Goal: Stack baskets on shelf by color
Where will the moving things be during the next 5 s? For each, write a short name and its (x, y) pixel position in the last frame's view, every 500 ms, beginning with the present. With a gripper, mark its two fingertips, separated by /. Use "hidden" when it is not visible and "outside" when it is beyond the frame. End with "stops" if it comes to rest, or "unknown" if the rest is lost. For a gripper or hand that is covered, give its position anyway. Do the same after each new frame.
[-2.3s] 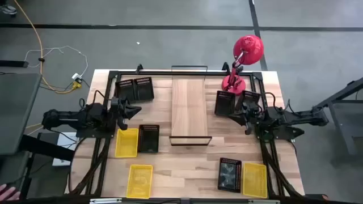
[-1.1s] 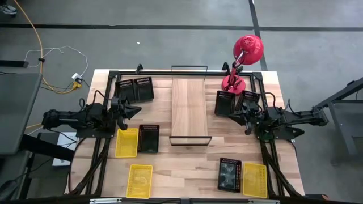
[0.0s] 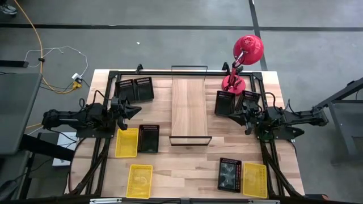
black plastic basket: (225, 104) (225, 104) (225, 104) (225, 104) (225, 104) (225, 104) (225, 104) (225, 104) (225, 103) (224, 103) (214, 109)
robot's right gripper: (228, 116)/(228, 116) (228, 116)/(228, 116) (228, 116)/(228, 116) (228, 116)/(228, 116) (229, 113)/(229, 113) (236, 105)/(236, 105) (227, 122)/(228, 120) (223, 120)/(226, 115) (223, 118)/(225, 112) (226, 117)/(226, 117) (218, 125)/(218, 125)

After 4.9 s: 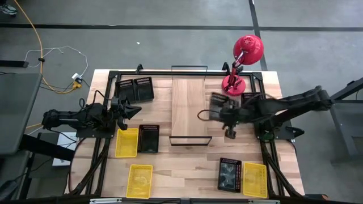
black plastic basket: (219, 107) (199, 117) (190, 124) stops
robot's right gripper: (219, 122)/(219, 122) (209, 123)/(209, 123) (203, 126)/(203, 126) (203, 130)/(203, 130) (203, 130)/(203, 130) (202, 132)/(202, 132) (205, 129)/(199, 125) (210, 120)/(209, 115) (201, 122)/(201, 122) (209, 130)/(209, 130) (206, 128)/(206, 128)

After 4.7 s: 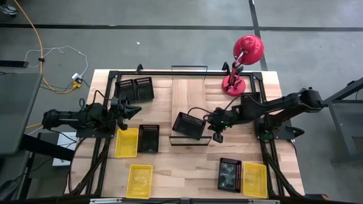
robot's left gripper: (141, 109)/(141, 109) (142, 109)/(142, 109) (142, 109)/(141, 109) (137, 102)/(137, 102) (140, 104)/(140, 104) (166, 108)/(167, 108) (186, 103)/(186, 103) (184, 111)/(184, 111) (179, 116)/(179, 116) (175, 117)/(175, 117) (171, 88)/(171, 88)
robot's right gripper: (208, 129)/(208, 129) (205, 125)/(205, 125) (205, 116)/(205, 116) (196, 103)/(196, 103) (210, 121)/(210, 121) (221, 116)/(221, 116) (222, 113)/(222, 113) (222, 112)/(222, 112) (222, 112)/(222, 112) (222, 109)/(222, 109) (230, 118)/(231, 117)

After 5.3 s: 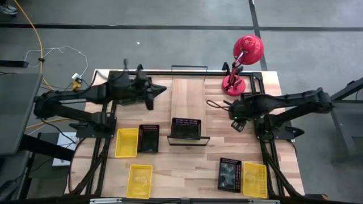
black plastic basket: (250, 105) (250, 105) (251, 105) (252, 107) (238, 125) (204, 113) (183, 113) (185, 121) (186, 126) stops
robot's left gripper: (166, 89)/(166, 89) (160, 90)/(160, 90) (160, 90)/(160, 90) (160, 90)/(160, 90) (160, 90)/(160, 90) (160, 90)/(160, 90) (155, 85)/(155, 85) stops
robot's right gripper: (238, 120)/(243, 113) (251, 120)/(255, 112) (248, 121)/(253, 113) (251, 116)/(251, 116) (241, 131)/(241, 131) (220, 117)/(220, 117) (199, 116)/(199, 116) (200, 122)/(200, 122) (202, 126)/(202, 126) (202, 126)/(202, 126) (201, 126)/(198, 125)

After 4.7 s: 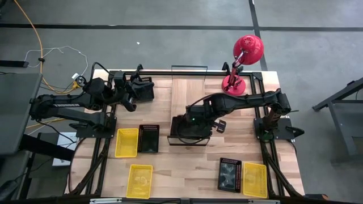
robot's left gripper: (154, 84)/(154, 84) (154, 84)/(154, 84) (155, 85)/(155, 85) (160, 105)/(160, 105) (167, 122)/(167, 122) (172, 126)/(172, 126) (172, 126)/(172, 126) (172, 129)/(172, 129) (162, 120)/(162, 120) (149, 97)/(150, 98) (147, 96)/(149, 105)
robot's right gripper: (202, 126)/(201, 126) (201, 124)/(197, 122) (208, 124)/(208, 124) (214, 132)/(214, 132) (208, 126)/(208, 126) (203, 125)/(203, 125) (206, 122)/(206, 122) (211, 118)/(211, 118) (215, 115)/(215, 115) (216, 112)/(216, 112) (216, 112)/(216, 112)

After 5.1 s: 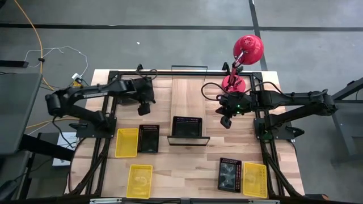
black plastic basket: (144, 89) (144, 89) (149, 86) (165, 99) (181, 116) (187, 123) (188, 125) stops
robot's left gripper: (147, 96)/(149, 105) (146, 97)/(148, 105) (148, 98)/(148, 98) (157, 112)/(157, 112) (173, 118)/(173, 118) (171, 128)/(171, 128) (172, 128)/(172, 128) (178, 130)/(176, 131) (180, 125)/(175, 127) (179, 121)/(174, 124) (177, 118)/(174, 123)

